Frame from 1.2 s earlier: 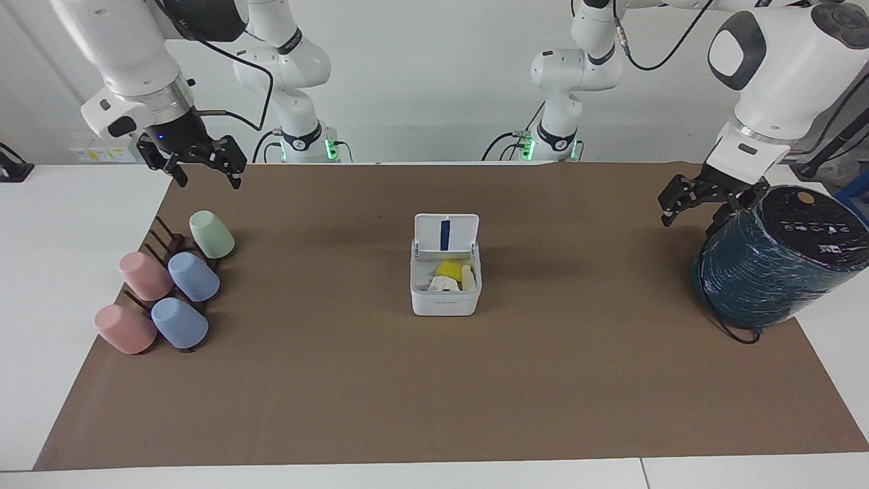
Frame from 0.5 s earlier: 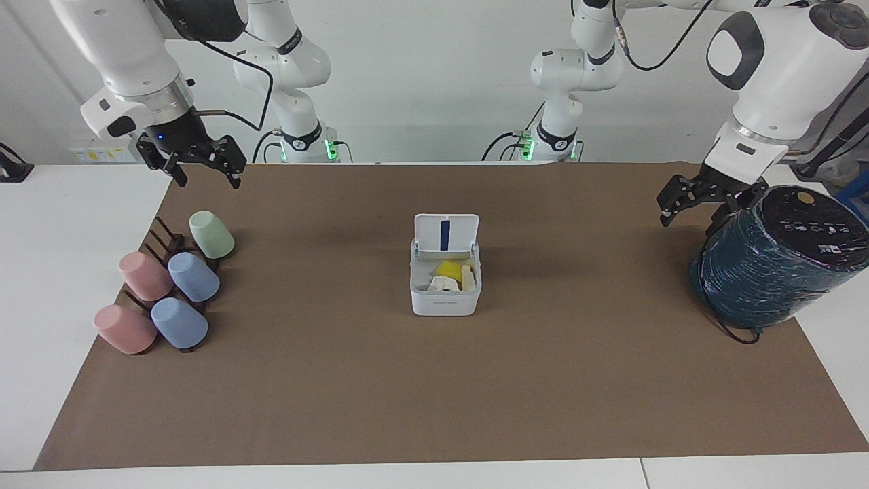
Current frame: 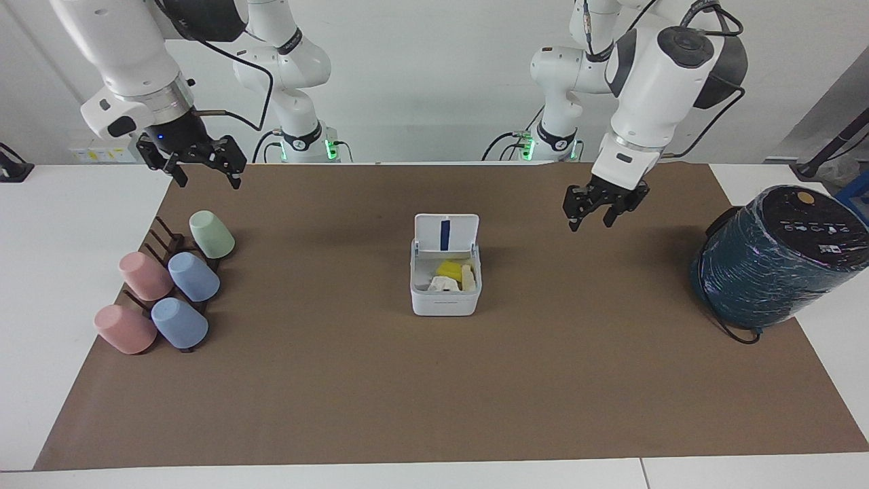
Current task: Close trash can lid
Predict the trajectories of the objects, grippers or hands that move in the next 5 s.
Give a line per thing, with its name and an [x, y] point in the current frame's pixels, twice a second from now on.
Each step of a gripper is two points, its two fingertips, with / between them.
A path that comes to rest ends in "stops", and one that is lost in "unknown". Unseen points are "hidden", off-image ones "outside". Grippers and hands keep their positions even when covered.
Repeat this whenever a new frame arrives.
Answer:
white trash can lid: [447, 234] [447, 234] [447, 234] [447, 234] [445, 241] [445, 254] [445, 262] stops
robot's left gripper: [575, 228]/[609, 223] [529, 212]/[537, 211] [487, 204]/[488, 204] [448, 205]/[449, 205] [446, 233]/[447, 233] [455, 255]/[456, 255] [449, 272]/[450, 272] [448, 275]/[449, 275] [447, 276]/[449, 276] [451, 275]/[453, 275] [516, 263]/[520, 262]

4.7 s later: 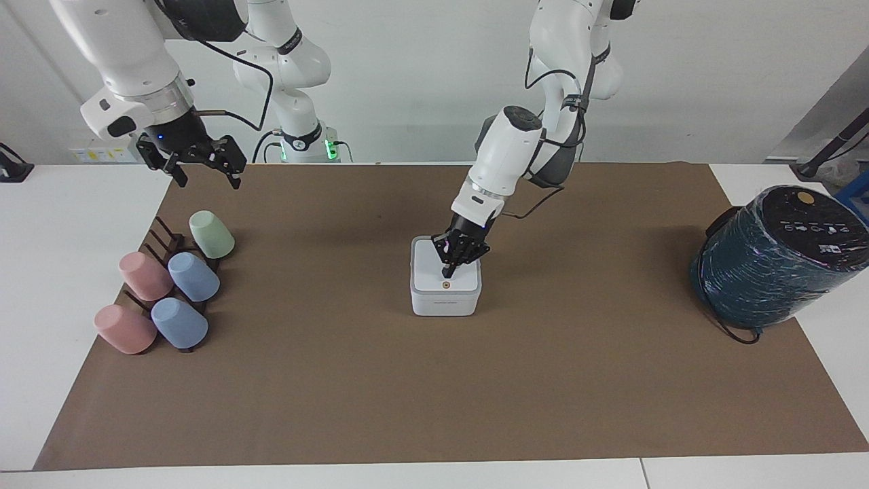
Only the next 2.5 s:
robot's left gripper: [471, 271]/[473, 271] [556, 251]/[560, 251] [648, 211]/[657, 210] [676, 197]/[690, 196] [675, 188]/[705, 188] [663, 184]/[711, 185]

